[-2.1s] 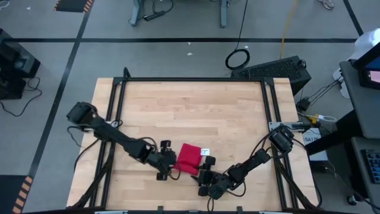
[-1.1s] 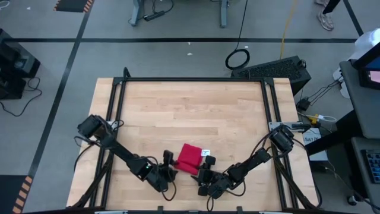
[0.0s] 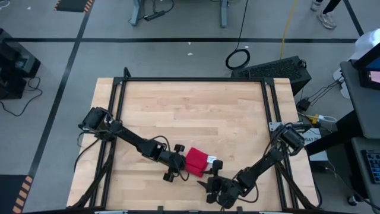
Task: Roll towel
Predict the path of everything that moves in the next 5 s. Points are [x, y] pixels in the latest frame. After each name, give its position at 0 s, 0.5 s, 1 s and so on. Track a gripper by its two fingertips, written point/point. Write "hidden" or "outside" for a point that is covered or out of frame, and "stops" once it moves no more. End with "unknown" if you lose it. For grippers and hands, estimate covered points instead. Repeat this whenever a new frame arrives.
red towel: [195, 162] [196, 163] [196, 163] [194, 164] [190, 164] [184, 162] [179, 161] [176, 159] [172, 158] stops
robot's left gripper: [183, 167]/[182, 170] [184, 167]/[182, 171] [185, 165]/[184, 168] [191, 156]/[189, 164] [192, 154]/[191, 158] [178, 147]/[177, 150] [174, 148]/[174, 151] [172, 149]/[171, 152] [165, 155]/[164, 158] [161, 159]/[160, 164] [163, 161]/[161, 173]
robot's right gripper: [197, 180]/[199, 172] [195, 179]/[197, 171] [197, 180]/[199, 172] [197, 180]/[199, 172] [196, 178]/[197, 170] [191, 174]/[192, 166] [185, 169]/[186, 162] stops

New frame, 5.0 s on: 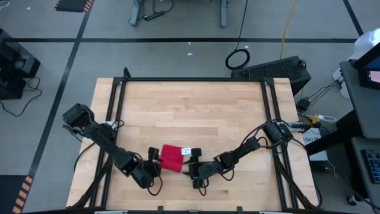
robot's left gripper: [163, 161]/[161, 173] [163, 161]/[161, 170] [163, 162]/[162, 169] [163, 162]/[162, 169] [163, 162]/[162, 169] [162, 162]/[160, 173] [162, 166]/[160, 176] [163, 162]/[162, 172] [162, 161]/[161, 168] [160, 161]/[159, 163] [160, 161]/[159, 163]
robot's right gripper: [183, 170]/[183, 162] [185, 171]/[186, 163] [177, 171]/[178, 162] [172, 170]/[173, 162] [174, 170]/[175, 162] stops

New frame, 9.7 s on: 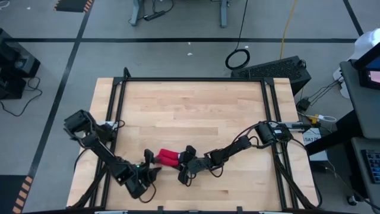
red towel: [168, 158] [168, 158] [169, 158] [170, 158] [173, 160] [177, 163] [177, 163] [176, 163] stops
robot's left gripper: [163, 159]/[162, 168] [164, 158]/[163, 165] [164, 157]/[164, 164] [165, 160]/[164, 162] [165, 162]/[165, 164] [167, 165]/[166, 167] [168, 165]/[167, 167] [170, 158]/[169, 163] [171, 151]/[170, 161] [171, 159]/[169, 169] [169, 161]/[168, 169]
robot's right gripper: [175, 167]/[176, 164] [175, 167]/[176, 164] [175, 168]/[176, 165] [178, 170]/[179, 162] [179, 177]/[181, 165] [176, 170]/[179, 159] [176, 172]/[179, 161] [178, 168]/[179, 166] stops

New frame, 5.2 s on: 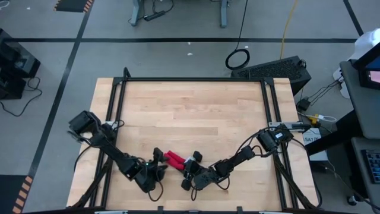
red towel: [175, 160] [175, 161] [177, 166] [179, 169] [179, 169] [179, 169] [179, 169] [178, 168] stops
robot's left gripper: [170, 159]/[168, 166] [171, 160]/[169, 165] [172, 166]/[171, 168] [173, 167]/[172, 169] [173, 167]/[172, 169] [173, 167]/[172, 169] [173, 167]/[172, 169] [175, 160]/[172, 169] [171, 159]/[168, 168] [171, 161]/[167, 169] [171, 163]/[170, 166]
robot's right gripper: [179, 169]/[180, 166] [178, 169]/[180, 166] [182, 175]/[184, 165] [181, 179]/[183, 168] [180, 175]/[182, 167] [179, 179]/[181, 169] [181, 175]/[182, 172] stops

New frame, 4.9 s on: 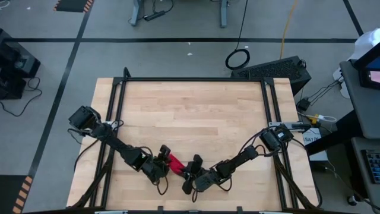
red towel: [175, 165] [176, 173] stops
robot's left gripper: [172, 162]/[169, 166] [167, 172]/[166, 173] [169, 170]/[168, 172] [170, 169]/[169, 171] [172, 166]/[169, 173] [174, 161]/[171, 171] [175, 173]/[174, 175] [174, 172]/[174, 173] [174, 172]/[174, 173] [174, 172]/[174, 173] [171, 172]/[170, 173]
robot's right gripper: [179, 172]/[180, 170] [183, 179]/[185, 171] [178, 176]/[179, 173] [178, 174]/[179, 174] [180, 176]/[180, 176] [180, 177]/[180, 176] [180, 177]/[180, 176] [180, 177]/[180, 176] [177, 176]/[177, 176] stops

